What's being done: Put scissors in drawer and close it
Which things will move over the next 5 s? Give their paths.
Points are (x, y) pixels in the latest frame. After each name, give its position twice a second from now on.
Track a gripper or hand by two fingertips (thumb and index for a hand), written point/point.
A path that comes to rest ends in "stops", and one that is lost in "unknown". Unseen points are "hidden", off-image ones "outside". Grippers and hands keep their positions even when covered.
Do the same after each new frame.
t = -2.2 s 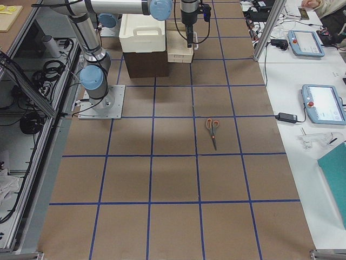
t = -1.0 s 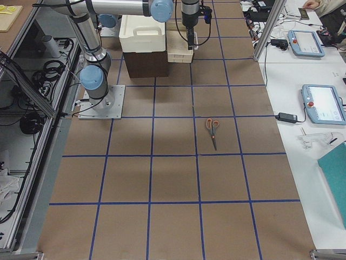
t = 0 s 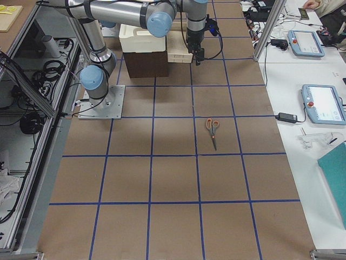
orange-handled scissors: (212, 131) (212, 131) (212, 131) (212, 131) (212, 131) (212, 131) (212, 131) (212, 131) (213, 131) (213, 130) (215, 125)
person's hand: (305, 5)/(303, 8) (305, 5)/(303, 8) (305, 6)/(303, 9) (305, 6)/(303, 12) (304, 7)/(303, 14) (305, 8)/(304, 14) (305, 8)/(305, 15) (306, 9)/(305, 15) (307, 8)/(305, 13) (307, 6)/(305, 9) (306, 4)/(304, 7)
robot's right gripper: (191, 53)/(198, 64) (197, 75)/(209, 85) (202, 101)/(218, 107) (205, 118)/(221, 120) (207, 126)/(222, 125) (207, 130)/(222, 127) (206, 134)/(220, 131) (204, 135)/(219, 133) (204, 135)/(218, 133) (208, 134)/(214, 134) (211, 129)/(216, 128)

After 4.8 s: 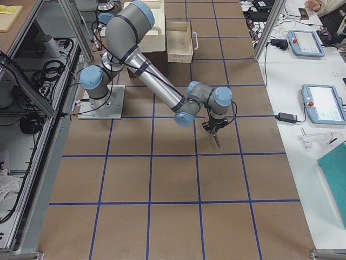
orange-handled scissors: (214, 130) (217, 116) (211, 84) (202, 63) (192, 44) (187, 38) (184, 40) (181, 41) stops
robot's right gripper: (210, 133)/(215, 132) (214, 118)/(219, 117) (209, 85)/(214, 85) (200, 63)/(206, 62) (190, 44)/(195, 44) (182, 36)/(187, 36) (180, 36)/(184, 36) (179, 36)/(184, 37) (177, 31)/(189, 33) (186, 30)/(196, 36) (188, 33)/(195, 43)

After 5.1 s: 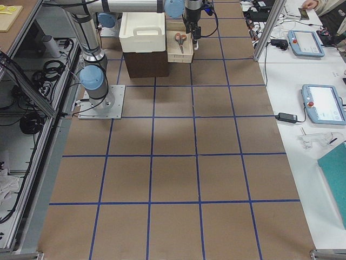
wooden drawer with white handle: (180, 42) (180, 42) (180, 42) (180, 42) (179, 42) (174, 41) (166, 41) (159, 41) stops
robot's left gripper: outside (205, 10)/(208, 19) (210, 29)/(213, 38) (206, 39)/(208, 48) (200, 37)/(202, 46) (194, 34)/(195, 43) (185, 33)/(186, 42) (177, 31)/(178, 41) (174, 31)/(176, 41) (183, 28)/(187, 37) (189, 3)/(193, 11)
robot's right gripper: (188, 34)/(195, 43) (189, 33)/(194, 42) (187, 30)/(190, 41) (186, 29)/(188, 39) (184, 29)/(184, 39) stops

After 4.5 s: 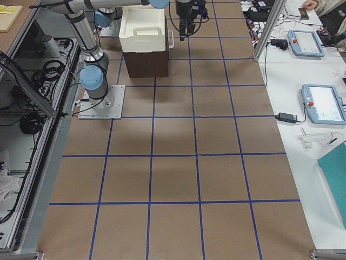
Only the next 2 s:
robot's left gripper: (184, 26)/(188, 35) (188, 1)/(192, 10) outside outside outside

